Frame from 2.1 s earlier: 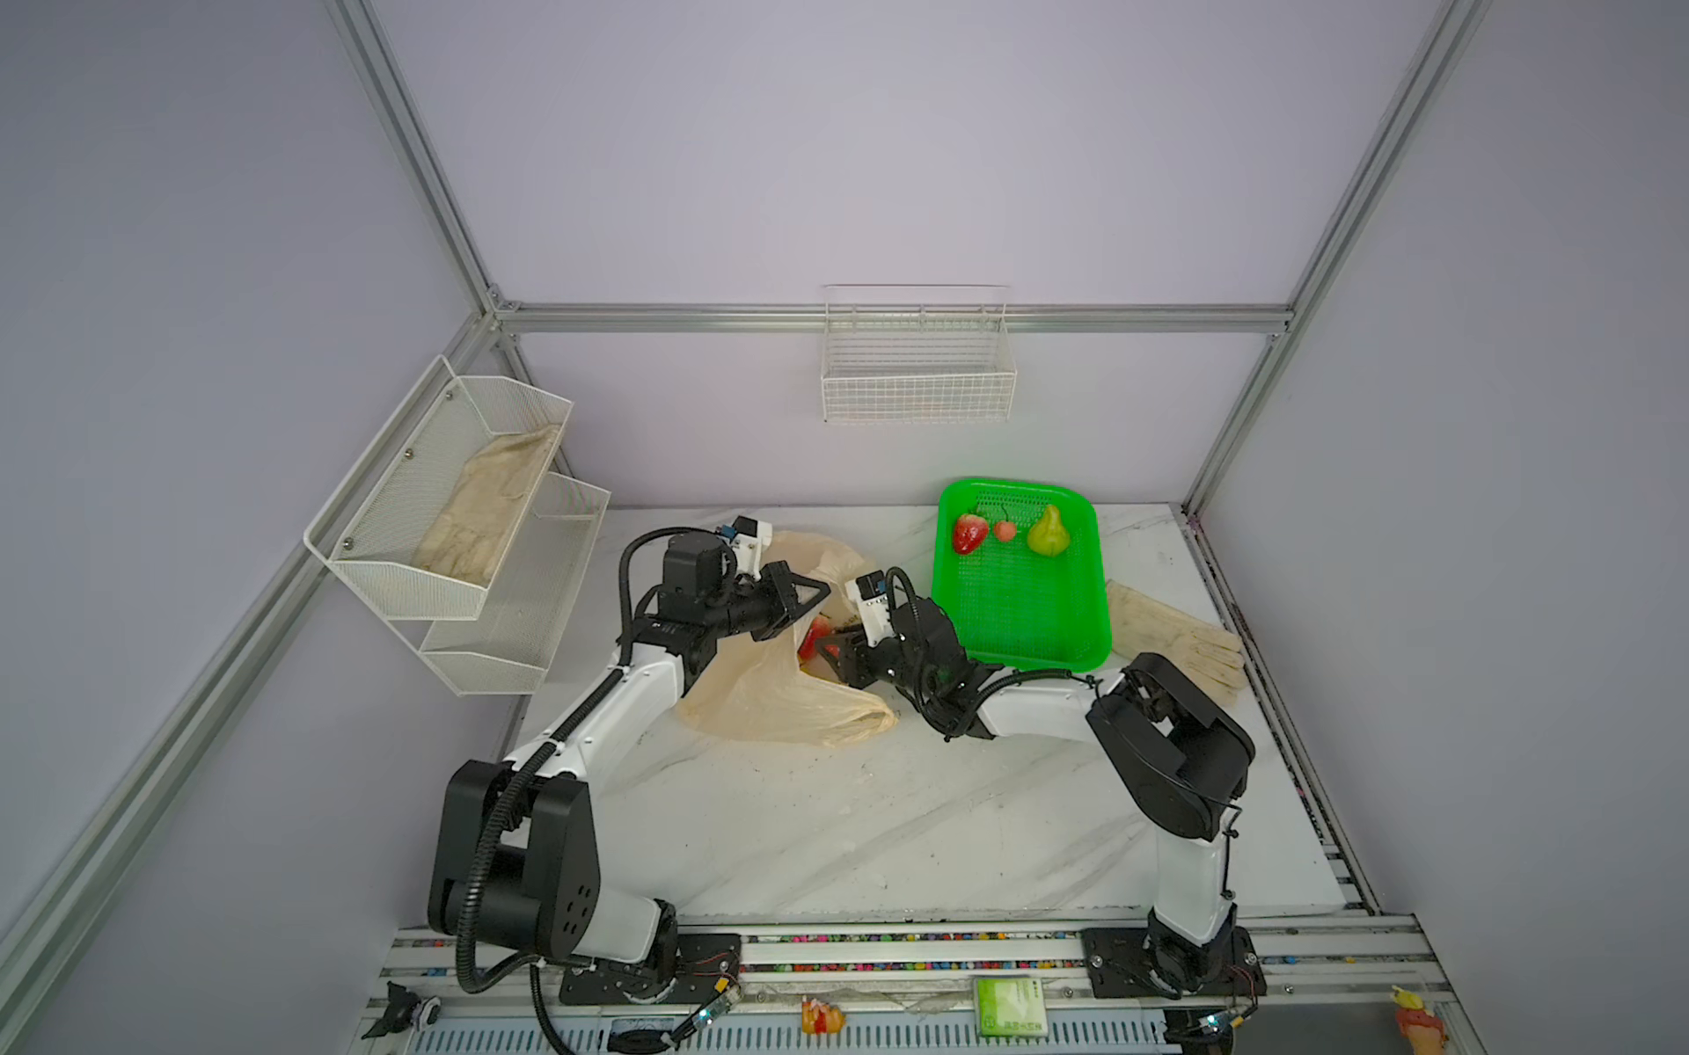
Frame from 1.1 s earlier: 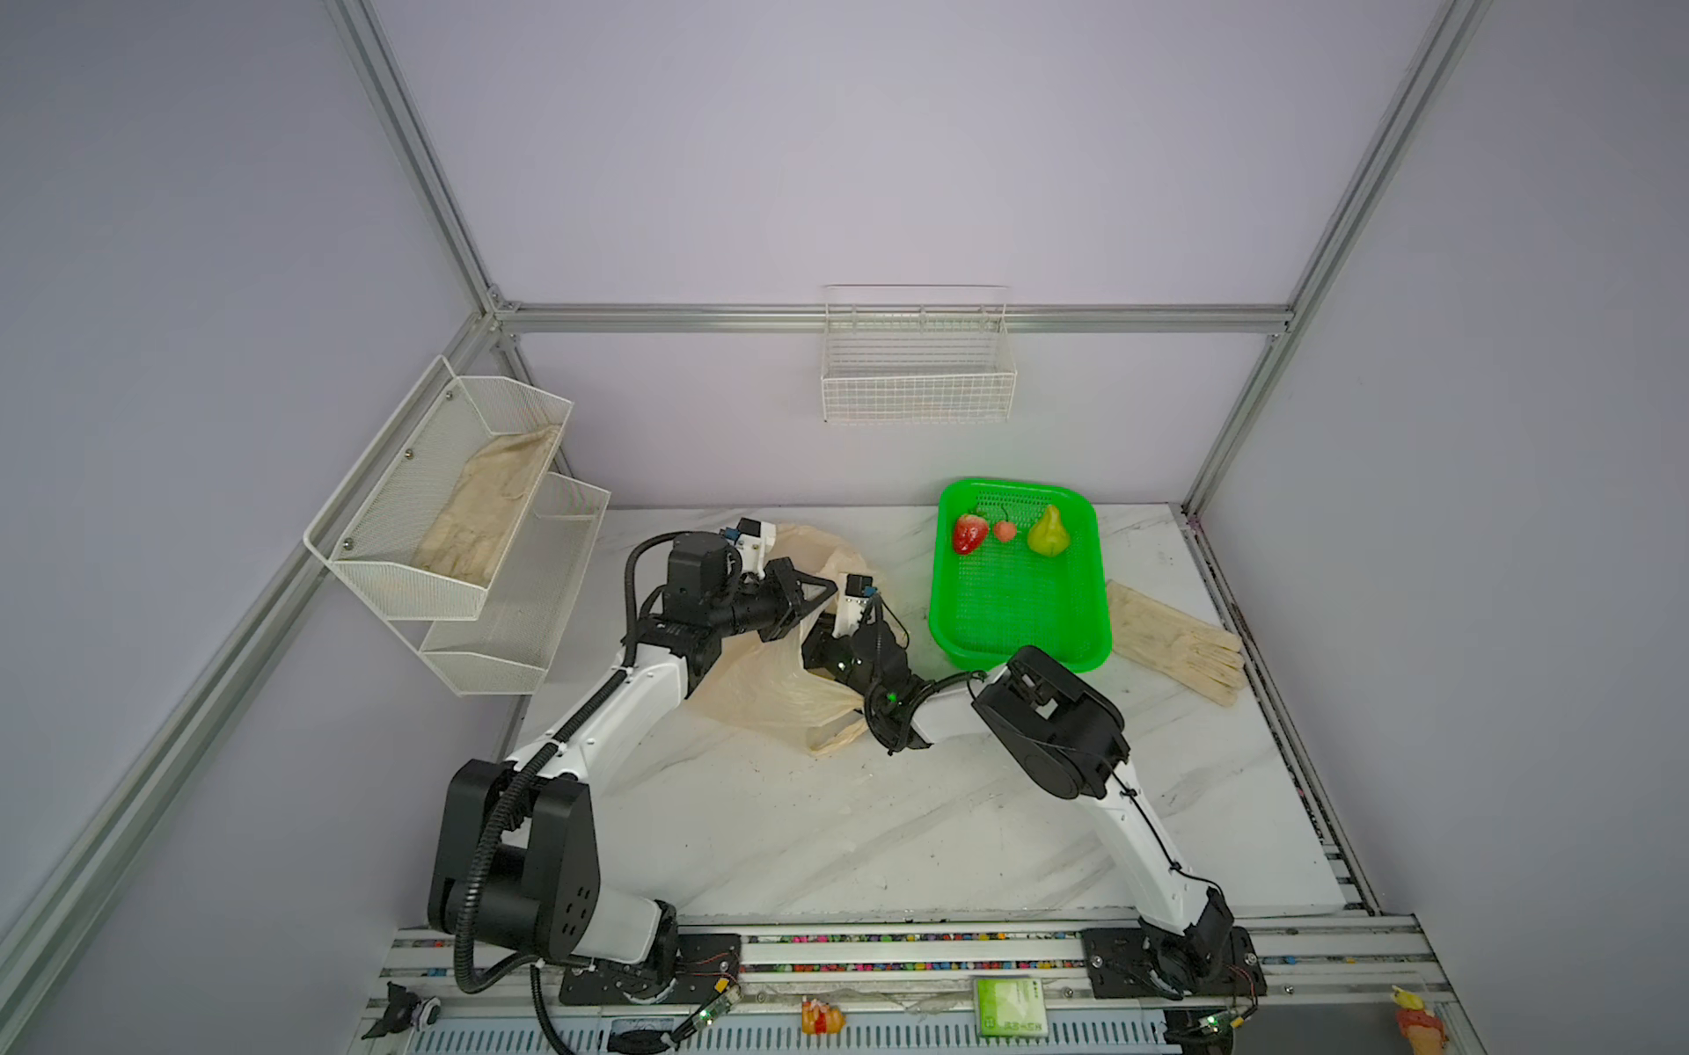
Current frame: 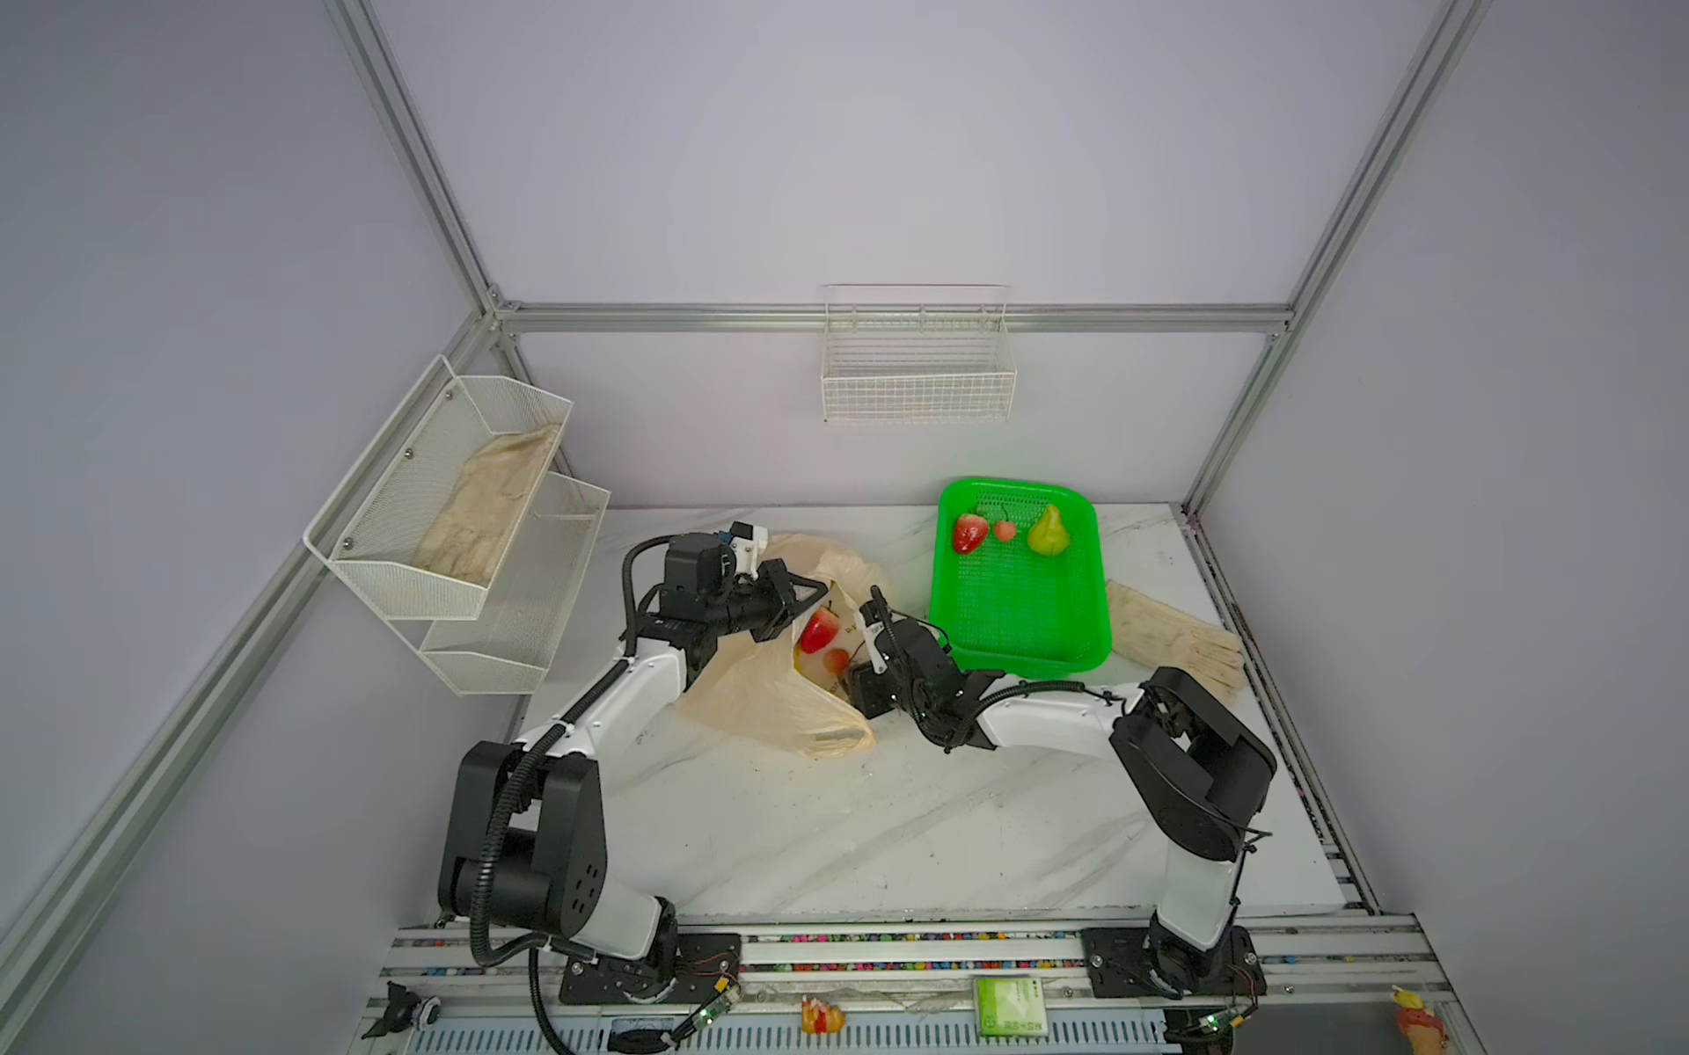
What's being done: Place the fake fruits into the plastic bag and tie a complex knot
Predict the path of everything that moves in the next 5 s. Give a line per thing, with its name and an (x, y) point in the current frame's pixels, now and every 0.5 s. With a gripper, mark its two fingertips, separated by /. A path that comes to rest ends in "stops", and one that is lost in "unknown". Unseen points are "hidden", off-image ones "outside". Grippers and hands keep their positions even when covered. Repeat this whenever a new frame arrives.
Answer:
cream plastic bag with banana print: (786, 654) (790, 654) (808, 638) (833, 622) (844, 632) stops
robot's left gripper: (825, 589)/(825, 588) (824, 590)/(825, 589) (824, 590)/(825, 589) (799, 582)/(799, 581) (796, 546)/(796, 545) stops
robot's right gripper: (841, 679)/(871, 667) (836, 691)/(868, 694) (857, 681)/(859, 681) (881, 596)/(882, 596) (885, 643)/(915, 639) (993, 585)/(1036, 582) (983, 528)/(1024, 535) (958, 521)/(992, 532) (955, 520)/(980, 532) (959, 521)/(982, 532) (987, 504)/(1014, 508)

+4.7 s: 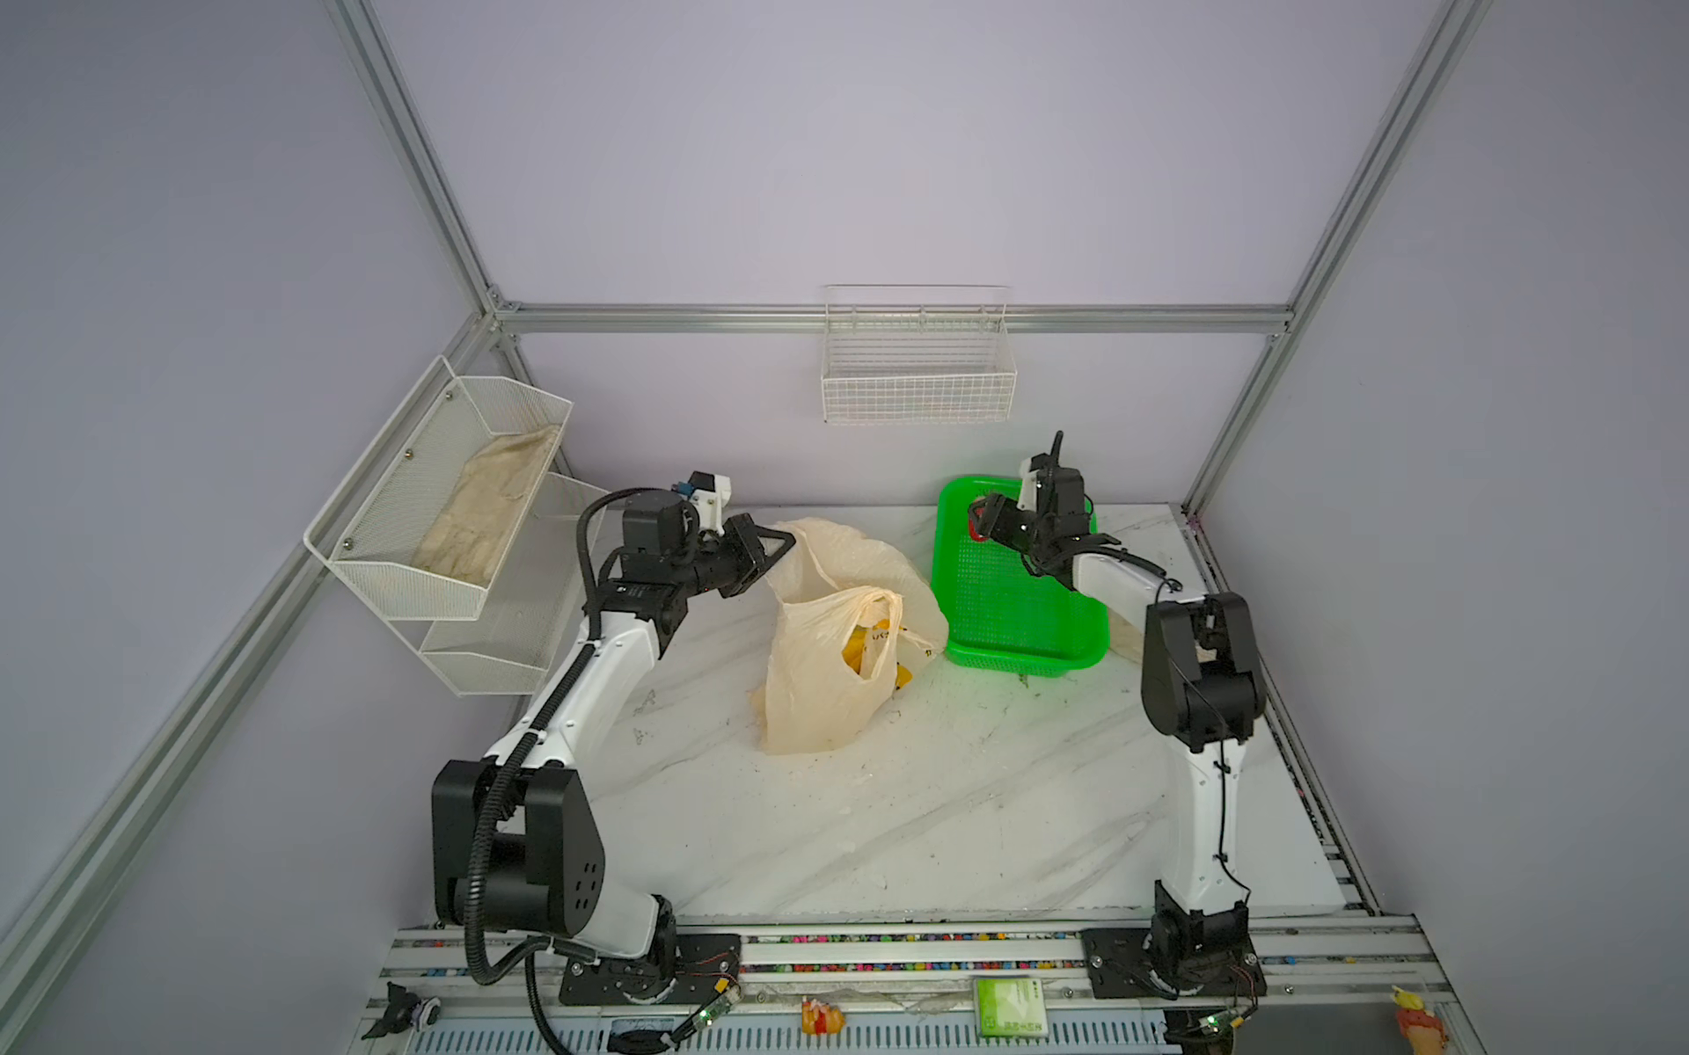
red strawberry: (982, 520) (963, 578) (952, 664) (911, 622) (879, 588) hidden hidden hidden hidden (855, 696) (861, 677)
robot's right gripper: (971, 507)/(996, 518) (949, 570)/(976, 565) (927, 687)/(950, 668) (894, 634)/(920, 615) (844, 600)/(870, 584) (811, 609)/(836, 591) (851, 634)/(880, 615) (800, 676)/(821, 653) (802, 696)/(825, 674) (825, 668)/(856, 639) (906, 686)/(928, 667)

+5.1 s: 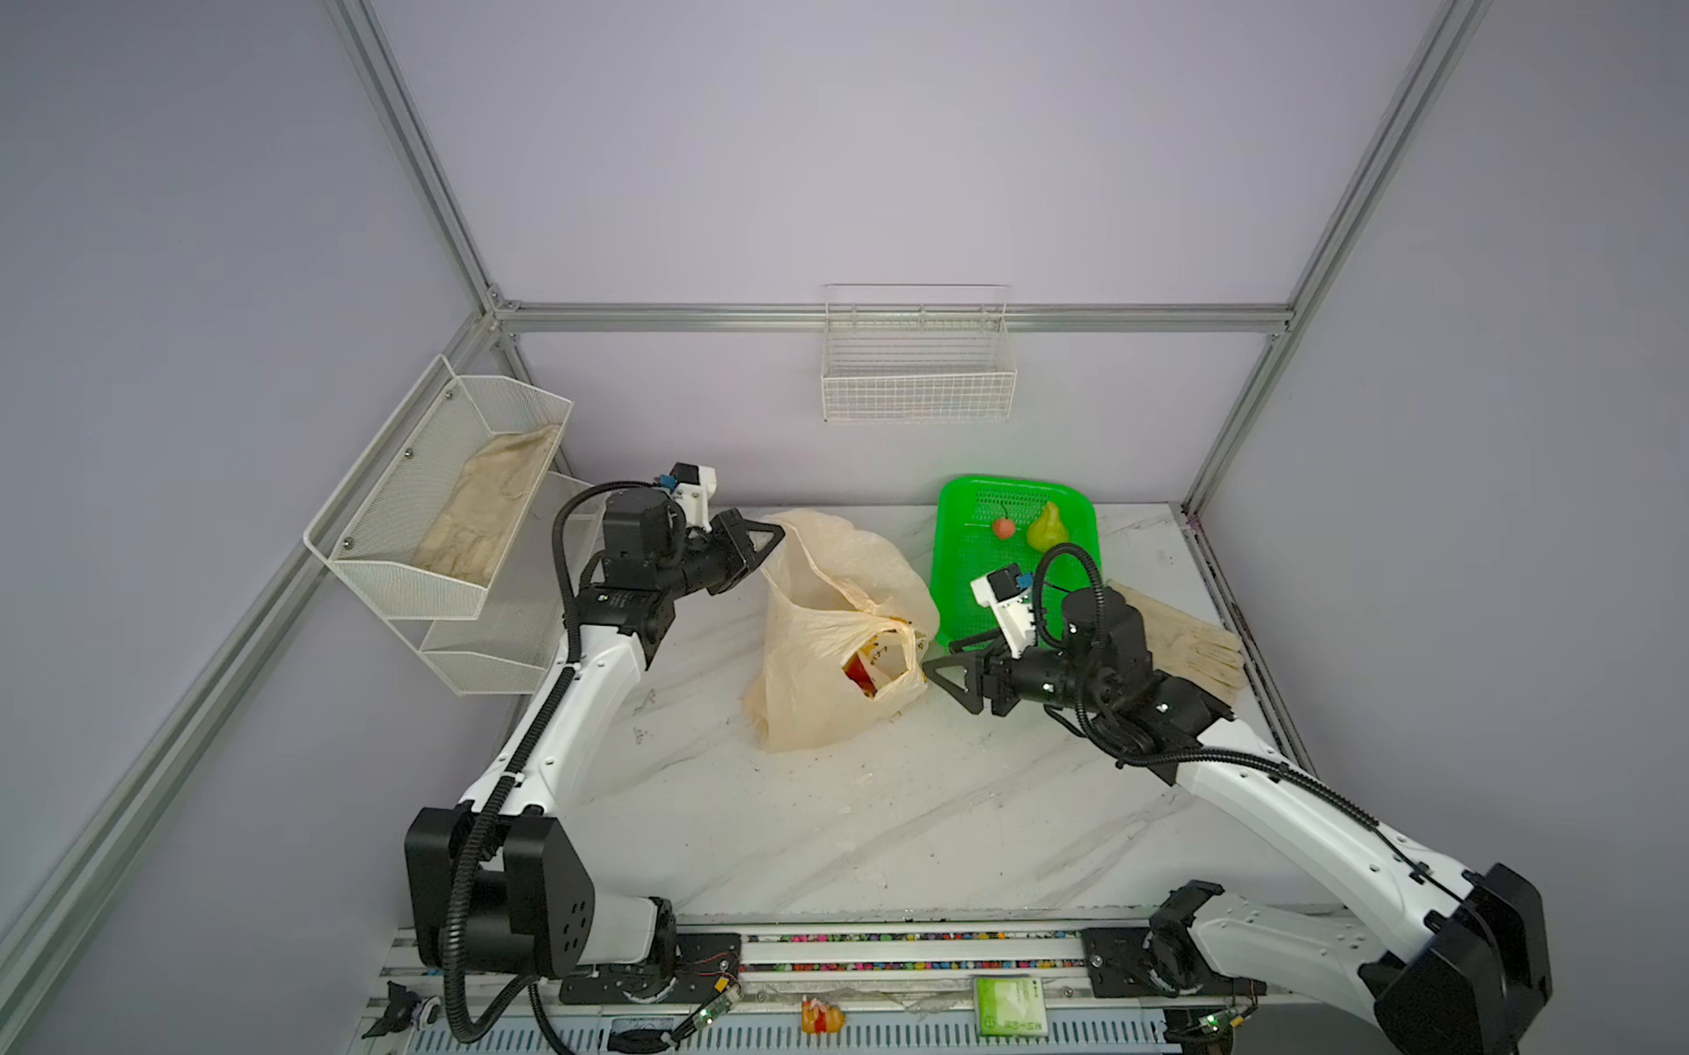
small red cherry with stem: (1003, 527) (1003, 527) hidden hidden hidden (1008, 530) (988, 603) (889, 686) (850, 665) (818, 635) (808, 677)
robot's right gripper: (925, 667)/(949, 649) (988, 532)/(1035, 534) (984, 526)/(1018, 528) (986, 520)/(1018, 524) (988, 520)/(1009, 523) (989, 528)/(1008, 531) (980, 585)/(997, 582) (868, 681)/(880, 668) (824, 659)/(834, 643) (797, 603)/(810, 588) (767, 659)/(775, 642)

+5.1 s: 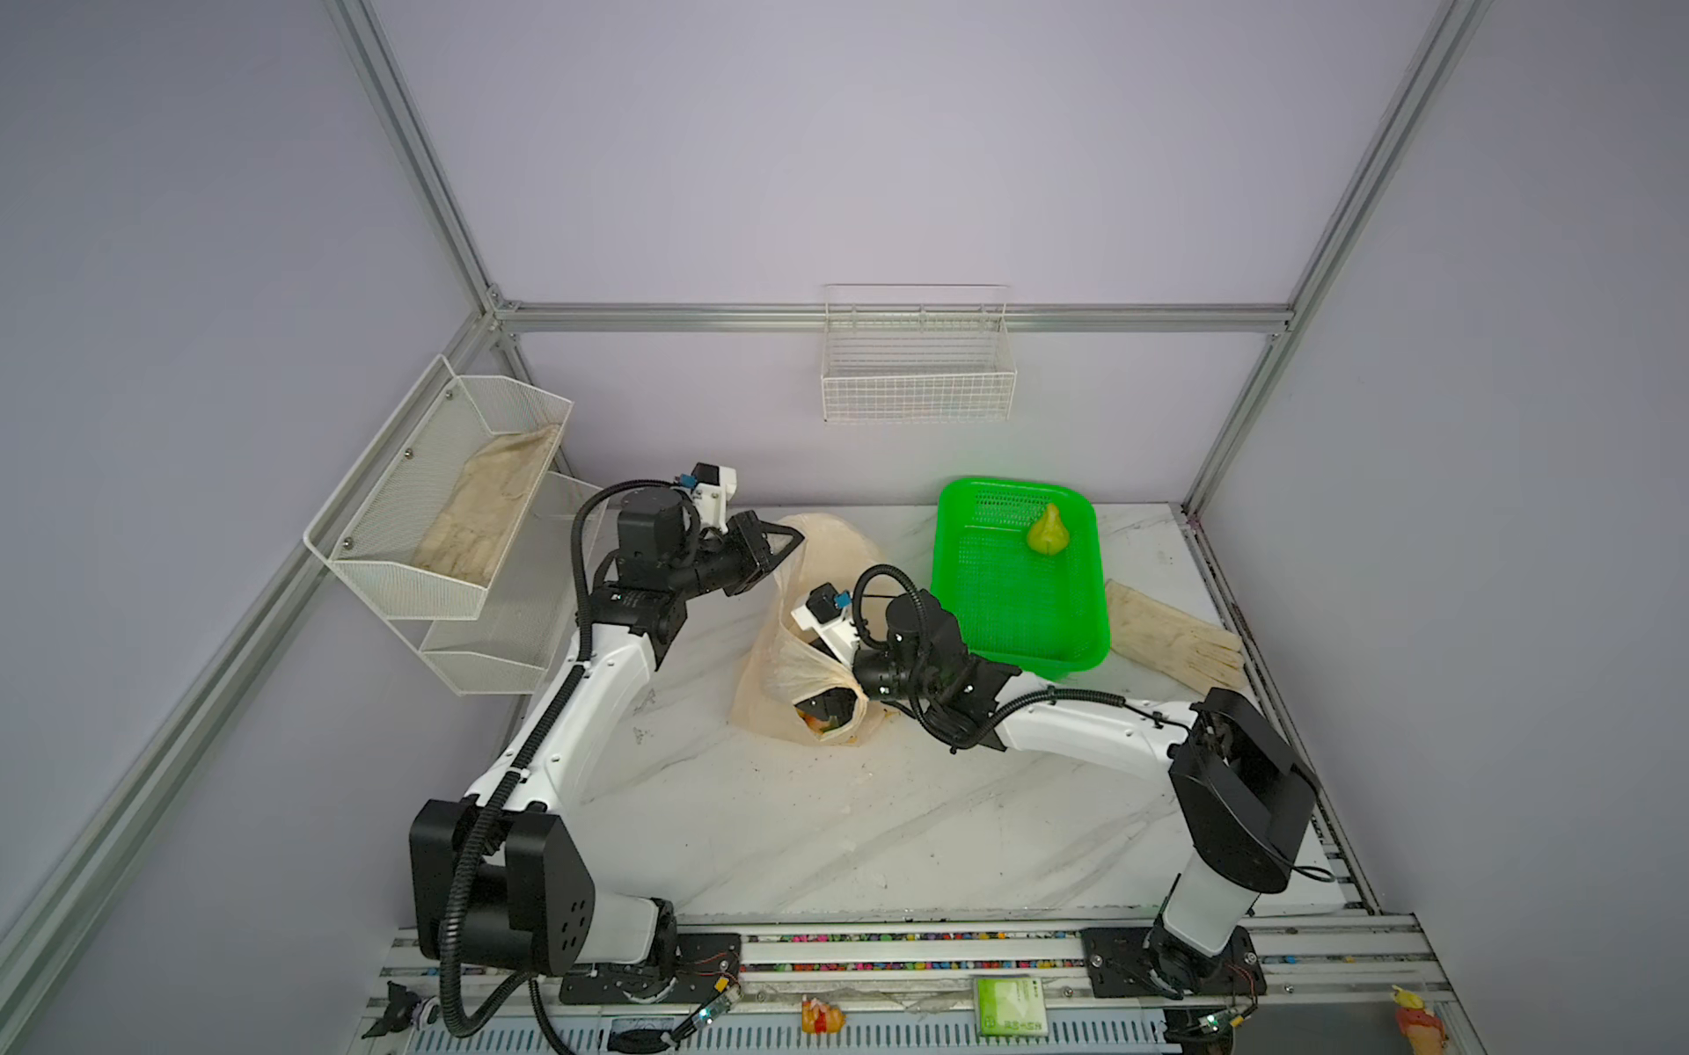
cream plastic bag with banana print: (815, 638) (819, 642) (820, 643) (823, 641) (851, 647) (860, 649) (855, 646) stops
robot's right gripper: (767, 687)/(774, 668) (780, 681)/(793, 665) (768, 702)/(787, 682) (797, 690)/(816, 667) (894, 604)/(916, 585) (910, 591)/(947, 569) (999, 517)/(1051, 510) (1019, 525)/(1070, 524) (1014, 522)/(1062, 521) (1020, 530)/(1066, 528) (1019, 531)/(1053, 529)

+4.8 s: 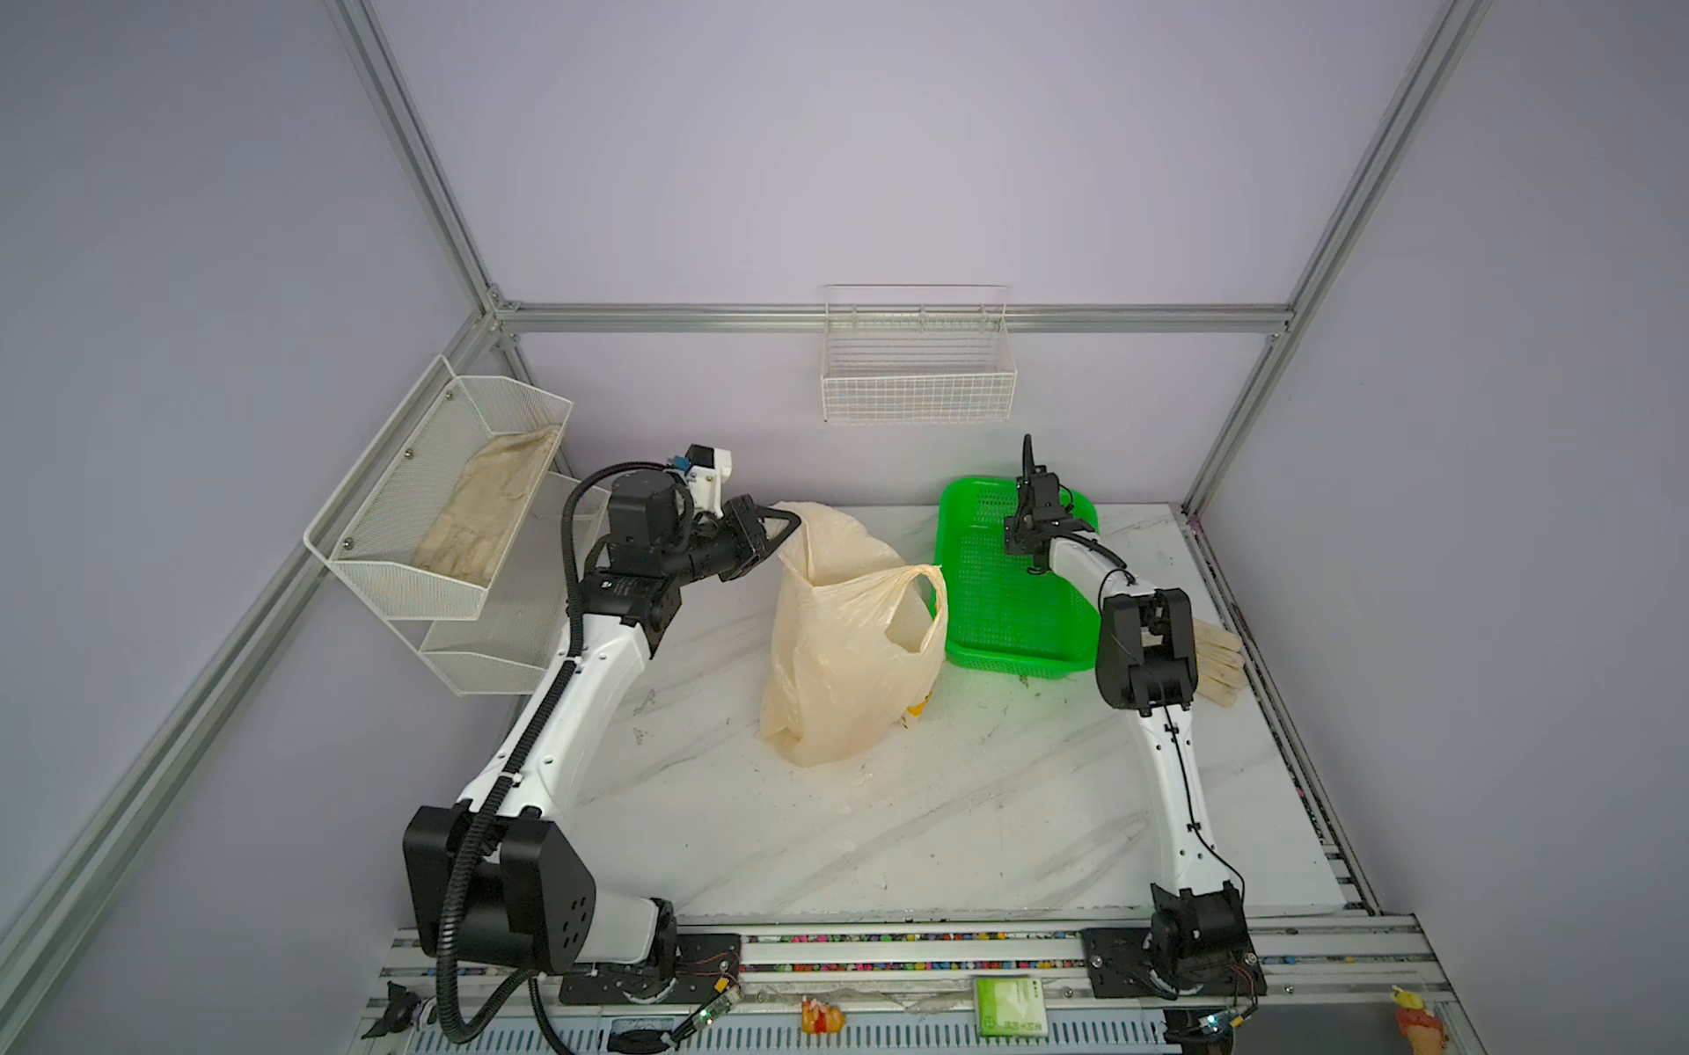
cream plastic bag with banana print: (850, 641) (848, 637) (841, 632) (820, 634) (815, 640) (815, 641) (818, 642) (819, 642) (816, 641) (818, 641) (838, 658)
yellow-green pear: hidden hidden (924, 583) (860, 637) hidden hidden hidden hidden (837, 722) (844, 715) hidden
robot's left gripper: (797, 519)/(798, 518) (798, 516)/(798, 516) (799, 514)/(800, 513) (799, 515)/(800, 514) (803, 521)/(804, 520) (798, 523)/(799, 523) (800, 524)/(801, 523) (797, 522)/(798, 521) (793, 522)/(794, 521) (760, 548)/(794, 528) (699, 558)/(759, 568)
robot's right gripper: (1020, 531)/(1058, 529) (1014, 538)/(1048, 536) (921, 567)/(946, 551) (805, 712)/(819, 677) (766, 689)/(783, 656) (786, 670)/(811, 642) (755, 718)/(770, 689) (759, 700)/(788, 667) (789, 701)/(811, 659) (810, 684)/(827, 657) (832, 602)/(855, 587)

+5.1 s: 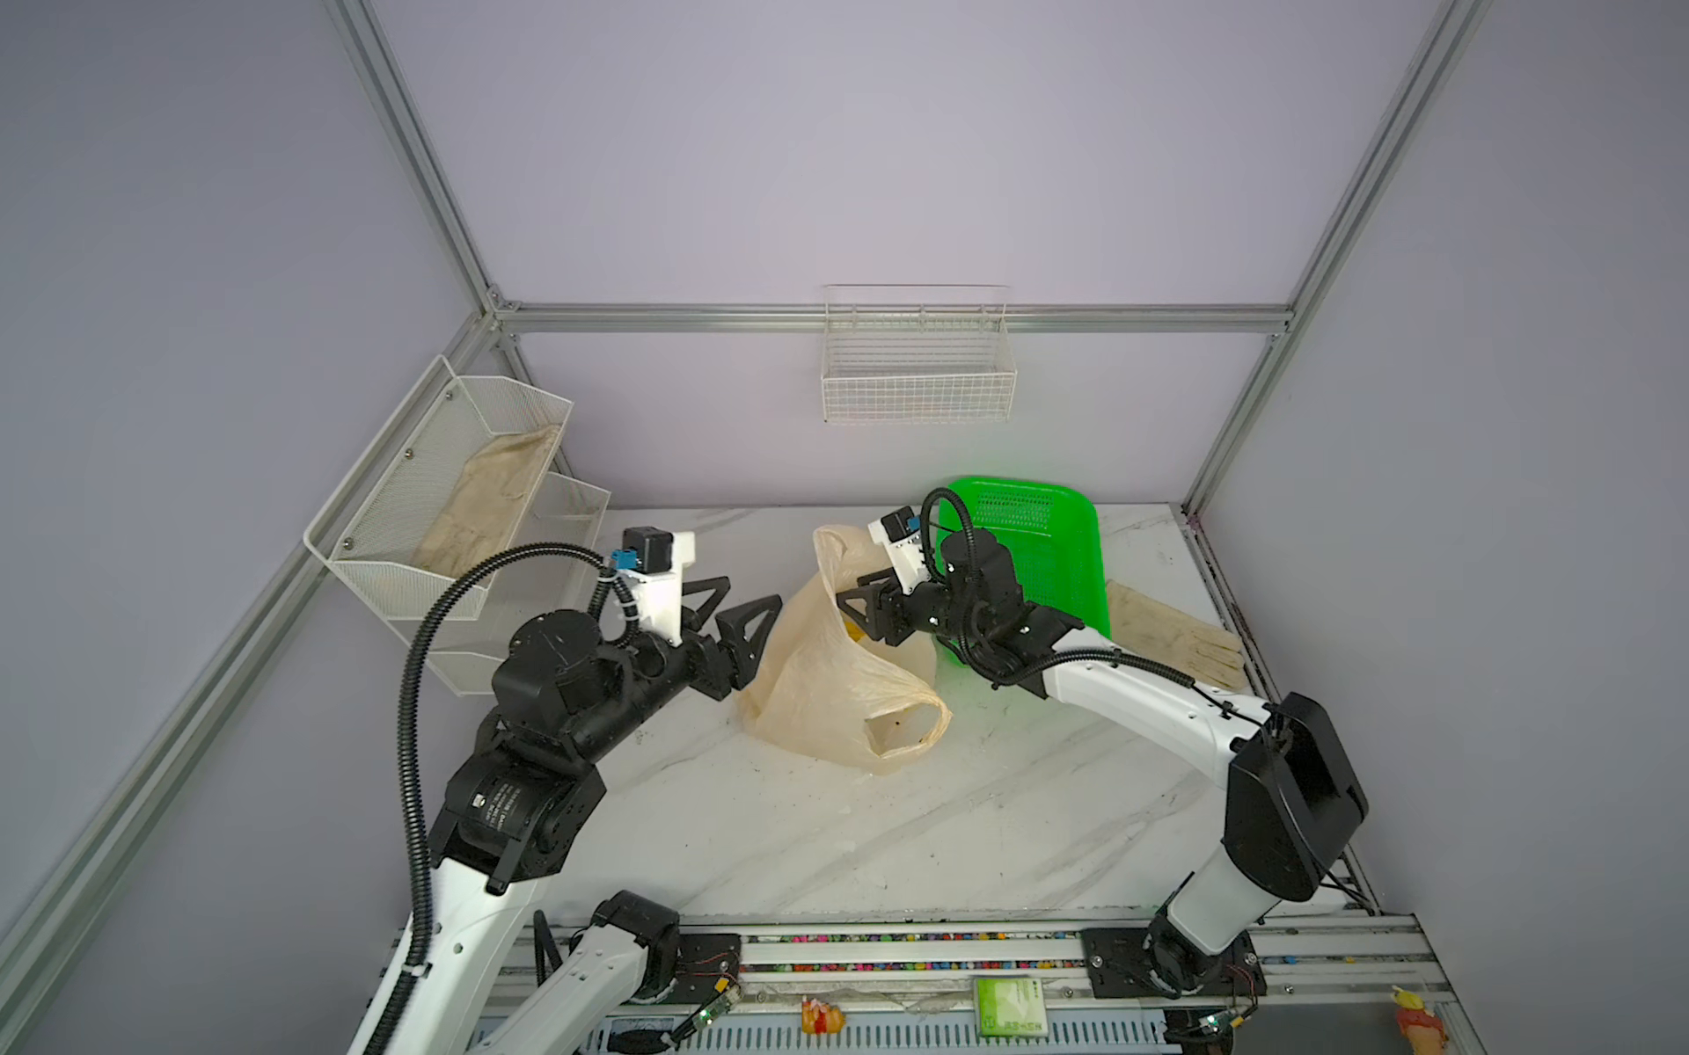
cream plastic bag with banana print: (844, 665) (840, 656) (839, 654) (841, 652) (842, 649) (837, 654) (830, 653) (827, 649) (839, 636) (871, 654) (874, 641)
robot's left gripper: (734, 581)/(782, 599) (929, 736)/(949, 774) (930, 690)/(953, 728) (940, 686)/(962, 721) (952, 712)/(953, 714) (831, 638)/(832, 640) (825, 646)/(827, 648) (823, 646)/(825, 648) (807, 622)/(808, 623) (747, 541)/(748, 541) (783, 515)/(784, 515)
robot's right gripper: (836, 598)/(858, 583) (832, 587)/(851, 578) (834, 587)/(852, 578) (842, 581)/(859, 573) (846, 579)/(863, 571) (899, 565)/(920, 544) (857, 677)/(873, 629) (813, 695)/(821, 656) (911, 580)/(911, 579) (978, 518)/(979, 518) (1003, 513)/(1004, 513)

